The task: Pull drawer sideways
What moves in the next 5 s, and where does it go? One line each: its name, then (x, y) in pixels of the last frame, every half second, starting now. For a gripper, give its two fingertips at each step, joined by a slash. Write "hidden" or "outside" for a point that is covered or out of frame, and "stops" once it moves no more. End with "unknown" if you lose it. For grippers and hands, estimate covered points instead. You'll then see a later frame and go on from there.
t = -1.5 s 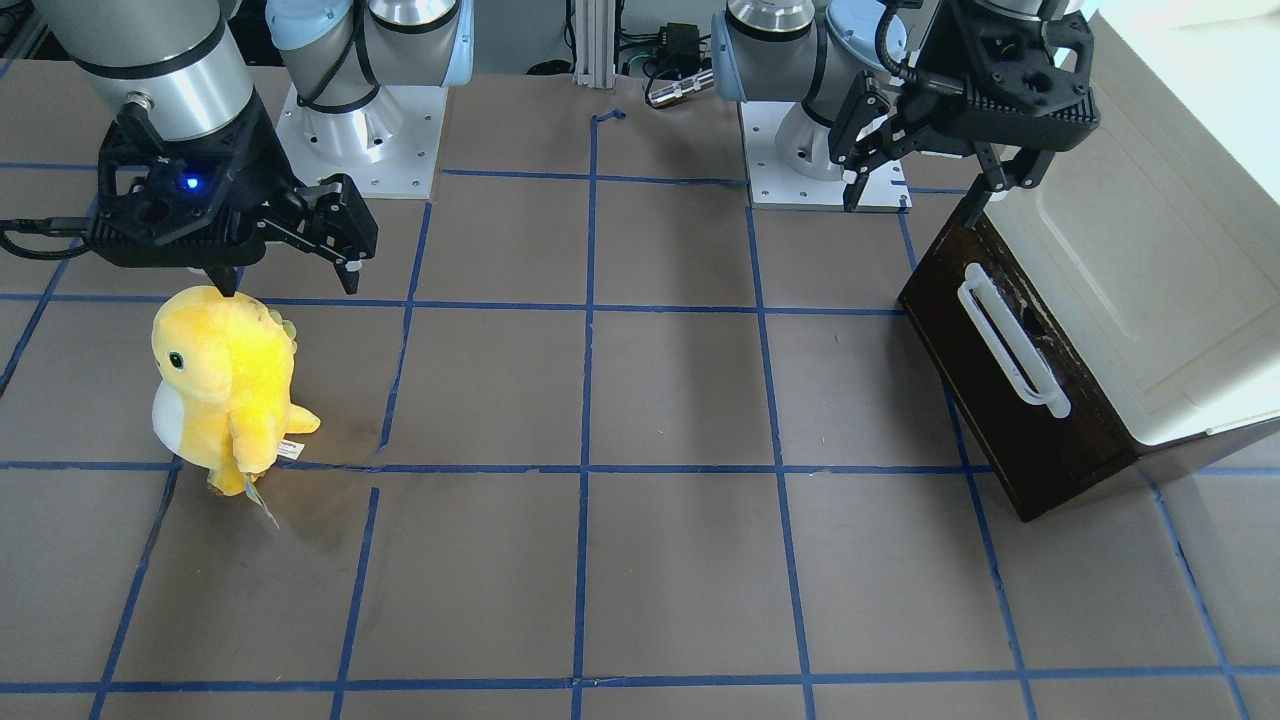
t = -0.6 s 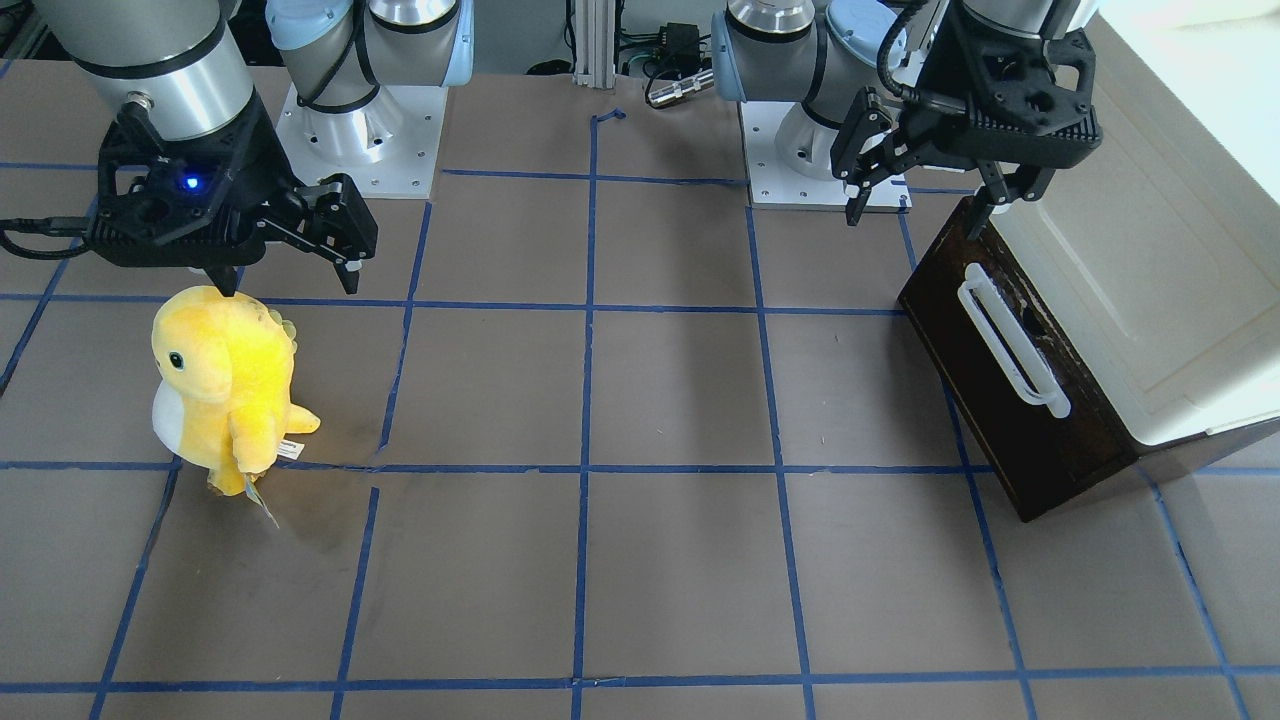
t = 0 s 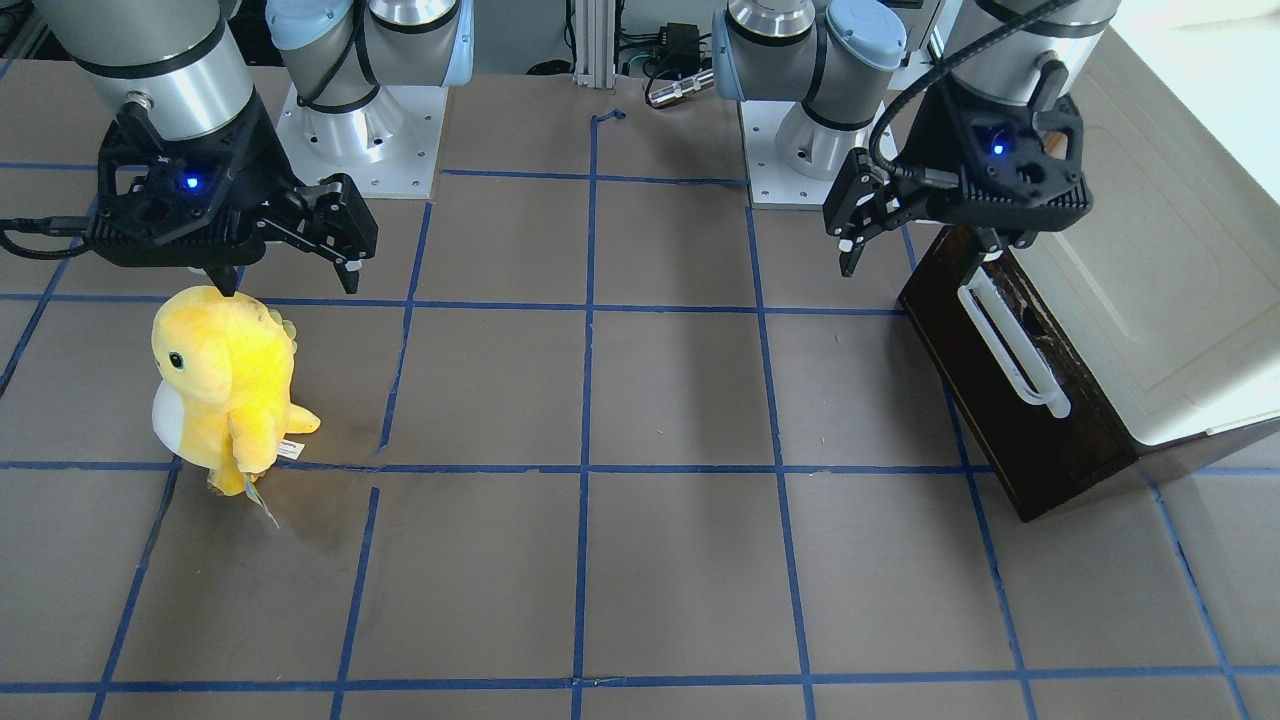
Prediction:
right gripper: (844, 276)/(966, 282) (883, 324)/(972, 293) (923, 367)/(979, 303) (964, 358)/(990, 294) (1001, 358)/(1018, 301) (1011, 360)/(1026, 312) (1017, 362)/(1032, 323) (1019, 360)/(1032, 326) stops

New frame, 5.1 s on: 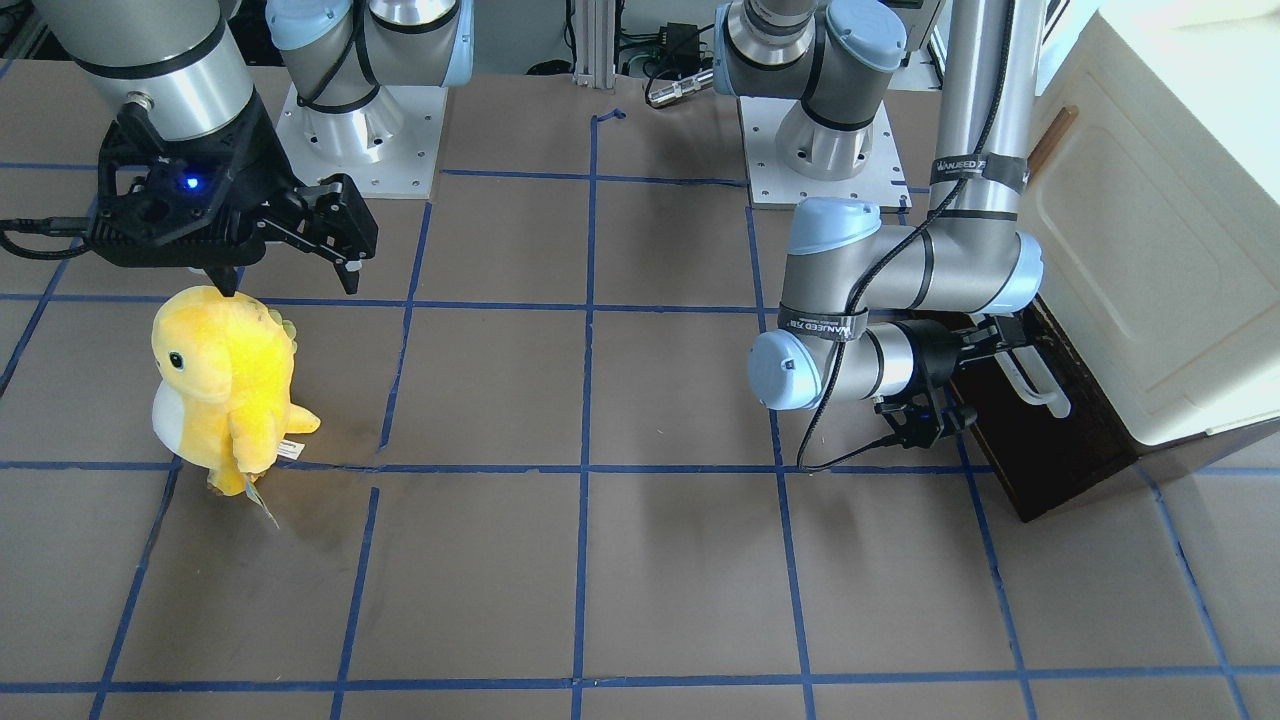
dark brown drawer with white handle: (1084, 336) (1085, 336) (1086, 336) (1087, 337) (1088, 338) (1081, 340) (1073, 342) (1058, 345) (1042, 349) (1033, 351) (1026, 353)
right gripper: (1022, 352)/(1030, 332) (1020, 350)/(1026, 334) (1018, 348)/(1022, 336) (1018, 351)/(1022, 339) (1018, 354)/(1022, 342) (1011, 356)/(1015, 344) (1003, 358)/(1007, 346) (986, 361)/(990, 349) (969, 365)/(973, 353) (958, 367)/(962, 355) (950, 369)/(954, 357)

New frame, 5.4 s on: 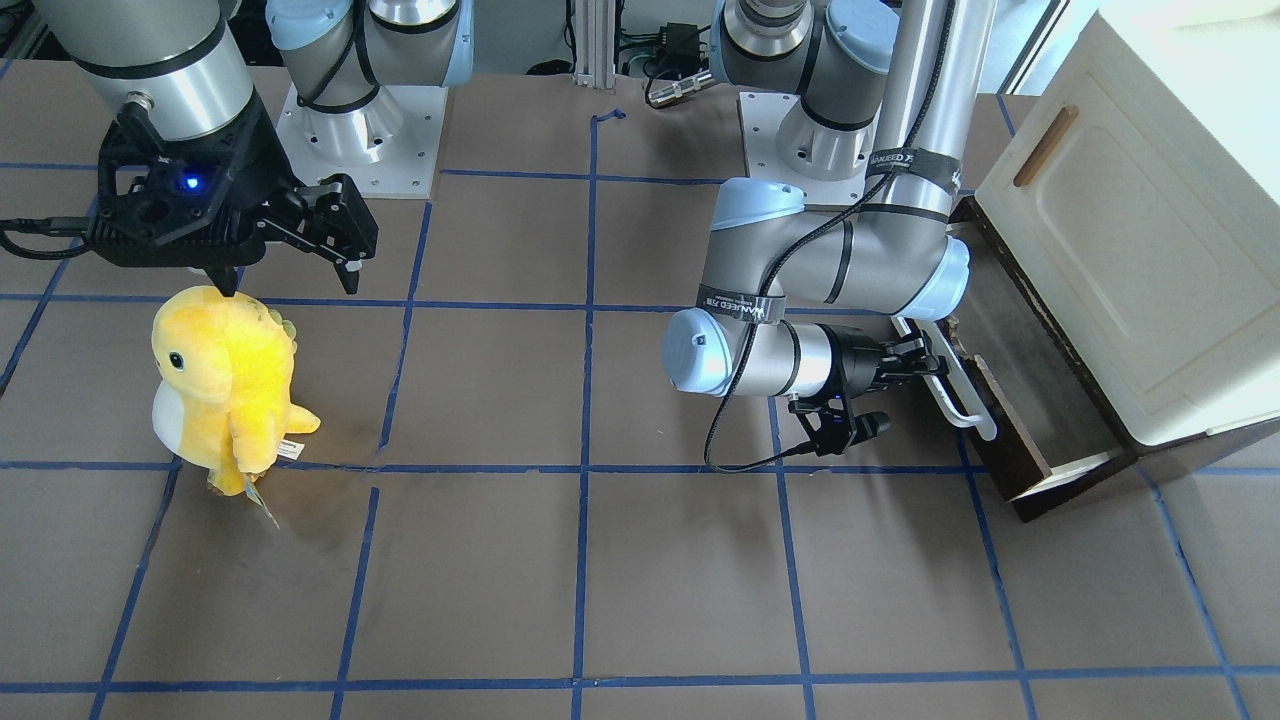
right gripper: (944, 370)/(948, 358) (938, 371)/(942, 359) (932, 372)/(936, 360) (932, 373)/(936, 359) (932, 374)/(936, 358) (884, 338)/(917, 327) (828, 295)/(895, 291) (772, 252)/(872, 255) (797, 227)/(901, 233) (841, 207)/(941, 214) (850, 202)/(953, 210)

